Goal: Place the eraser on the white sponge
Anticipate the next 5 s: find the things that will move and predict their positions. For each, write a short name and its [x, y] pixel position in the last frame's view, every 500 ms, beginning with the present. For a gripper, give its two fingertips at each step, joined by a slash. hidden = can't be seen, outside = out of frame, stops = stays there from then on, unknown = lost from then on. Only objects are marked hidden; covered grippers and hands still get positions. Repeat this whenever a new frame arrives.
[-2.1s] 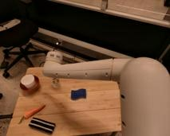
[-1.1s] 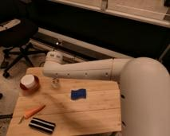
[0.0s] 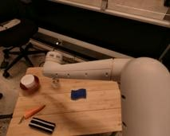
robot's right gripper: [58, 68]/[40, 75] [56, 71]/[37, 80] [50, 79]/[33, 93] [38, 93]/[25, 112] [40, 92]/[29, 111] [41, 91]/[29, 109] [40, 92]/[28, 111] [39, 99]/[25, 119] [33, 112]/[17, 134] [36, 120]/outside [37, 121]/outside

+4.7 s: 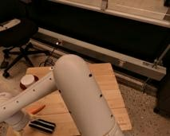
black eraser with white stripes: [42, 125] [42, 125] [42, 125] [42, 125] [42, 125] [48, 124] [53, 122] [64, 114] [72, 105] [79, 96] [80, 92]
robot's right gripper: [37, 121]/outside [38, 121]/outside [39, 118]/outside [40, 115]/[26, 134] [39, 120]/[31, 133] [40, 124]/[39, 126] [44, 121]/[44, 123] [54, 113]/[54, 114] [65, 101]/[64, 102] [71, 93]/[70, 93] [74, 88]/[69, 92]

